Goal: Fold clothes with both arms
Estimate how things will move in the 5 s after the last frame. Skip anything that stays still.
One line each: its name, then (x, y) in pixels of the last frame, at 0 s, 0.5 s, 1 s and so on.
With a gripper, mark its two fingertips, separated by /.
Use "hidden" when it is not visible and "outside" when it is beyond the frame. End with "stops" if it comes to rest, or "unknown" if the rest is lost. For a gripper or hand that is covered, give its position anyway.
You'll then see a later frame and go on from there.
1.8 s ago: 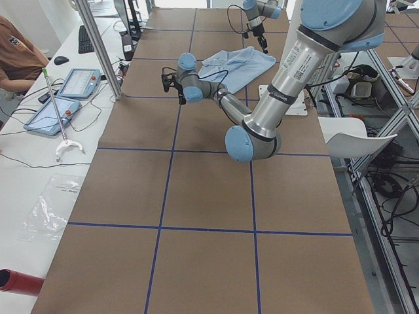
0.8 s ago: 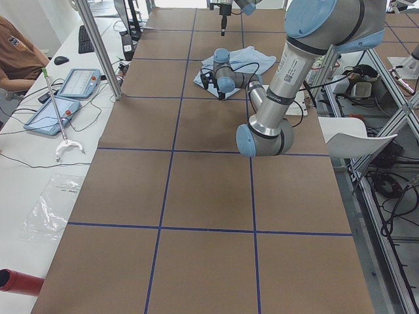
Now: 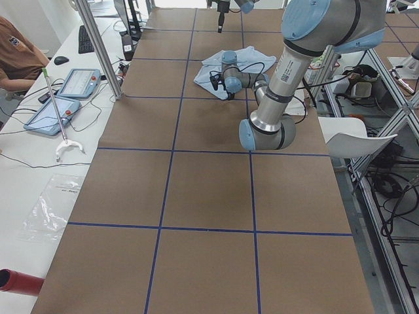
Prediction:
light blue shirt: (234, 70) (234, 70) (234, 69) (227, 75) (219, 81) (208, 87) (198, 92) (194, 94) stops
robot's left gripper: (230, 100)/(226, 90) (229, 99)/(226, 91) (228, 91)/(228, 91) (216, 90)/(216, 89) (189, 103)/(189, 102) (161, 107)/(161, 107) (153, 106)/(153, 104) (149, 108)/(149, 96) (159, 110)/(160, 96) (175, 106)/(176, 92) (182, 108)/(182, 94)
robot's right gripper: (219, 33)/(220, 33) (219, 33)/(220, 33) (219, 32)/(219, 32) (217, 34)/(218, 34) (215, 36)/(216, 35) (214, 37)/(215, 36) (213, 37)/(214, 36) (212, 43)/(213, 41) (213, 60)/(213, 56) (222, 77)/(219, 69) (231, 87)/(226, 78)

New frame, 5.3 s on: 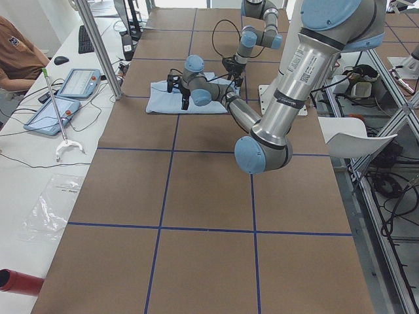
robot's right gripper: (234, 90)/(229, 80) (235, 91)/(230, 82) (235, 92)/(230, 82) (234, 91)/(228, 81) (227, 85)/(222, 75) (224, 70)/(219, 60) (219, 74)/(213, 64) (220, 80)/(214, 71) (226, 88)/(219, 80) (225, 94)/(220, 88) (222, 92)/(221, 91)

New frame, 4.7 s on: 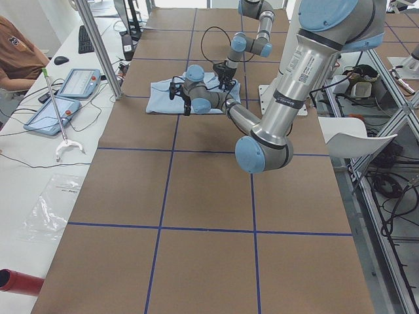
robot's left gripper: (186, 114)/(186, 100) (186, 115)/(186, 101) (186, 115)/(186, 101) (186, 114)/(187, 100) (186, 113)/(187, 99) (186, 113)/(187, 99) (185, 109)/(186, 94) (184, 105)/(185, 90) (184, 107)/(185, 93) (184, 110)/(185, 95) (184, 111)/(185, 97)
robot's right gripper: (224, 94)/(220, 89) (222, 91)/(221, 91) (219, 85)/(219, 85) (217, 74)/(217, 73) (214, 69)/(211, 63) (205, 72)/(200, 64) (198, 82)/(194, 72) (195, 83)/(191, 74) (191, 85)/(187, 76) (185, 84)/(181, 74) (184, 84)/(180, 74)

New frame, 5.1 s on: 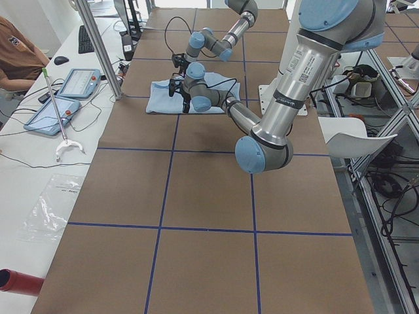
robot's left gripper: (184, 112)/(185, 97) (185, 112)/(185, 97) (185, 109)/(186, 95) (186, 107)/(187, 92) (203, 103)/(201, 88) (232, 105)/(228, 92) (241, 111)/(237, 101) (238, 110)/(235, 105) (236, 108)/(236, 107) stops
robot's right gripper: (184, 84)/(181, 74) (183, 82)/(179, 72) (177, 69)/(173, 59) (177, 64)/(173, 55) (194, 58)/(191, 52) (214, 58)/(213, 53) (221, 63)/(221, 57) (221, 63)/(221, 58) (222, 63)/(222, 58) (228, 73)/(230, 67) (234, 83)/(240, 77)

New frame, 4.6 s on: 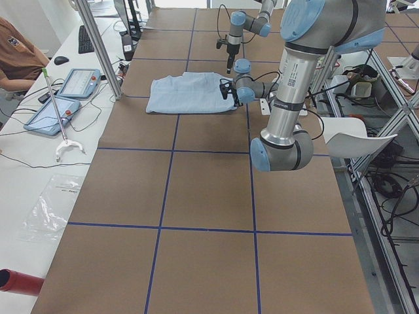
light blue shirt: (194, 94) (194, 94) (194, 94) (194, 94) (194, 94) (194, 94) (194, 94) (194, 94) (199, 94) (206, 94) (216, 94)
robot's left gripper: (236, 106)/(236, 106) (235, 106)/(235, 105) (235, 105)/(235, 105) (235, 106)/(235, 105) (235, 105)/(235, 105) (235, 105)/(235, 105) (234, 106)/(234, 106) (234, 105)/(234, 105) (235, 100)/(235, 100) (246, 91)/(246, 91) (259, 88)/(259, 88)
robot's right gripper: (229, 75)/(232, 69) (235, 84)/(240, 77) (235, 86)/(241, 79) (234, 89)/(240, 82) (232, 89)/(239, 82) (233, 89)/(239, 82) (235, 88)/(237, 86) (236, 86)/(236, 86) (237, 84)/(238, 84) (248, 76)/(248, 76) (261, 65)/(261, 65)

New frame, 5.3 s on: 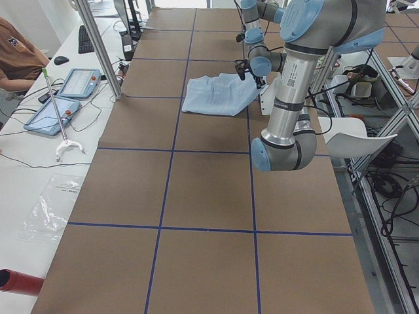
light blue shirt: (221, 94) (217, 94) (213, 94) (211, 94) (209, 94) stops
robot's left gripper: (259, 86)/(259, 86) (241, 85)/(241, 85) (218, 85)/(218, 85) (205, 89)/(205, 89) (197, 92)/(197, 92) (194, 96)/(194, 96) (194, 98)/(192, 91) (191, 104)/(187, 91) (190, 108)/(187, 95) stops
robot's right gripper: (255, 67)/(255, 66) (236, 66)/(236, 66) (220, 66)/(220, 66) (207, 68)/(207, 68) (199, 73)/(199, 73) (197, 77)/(197, 77) (196, 79)/(200, 76) (197, 79)/(202, 73) (201, 88)/(203, 80) (194, 95)/(195, 86) (178, 94)/(180, 85)

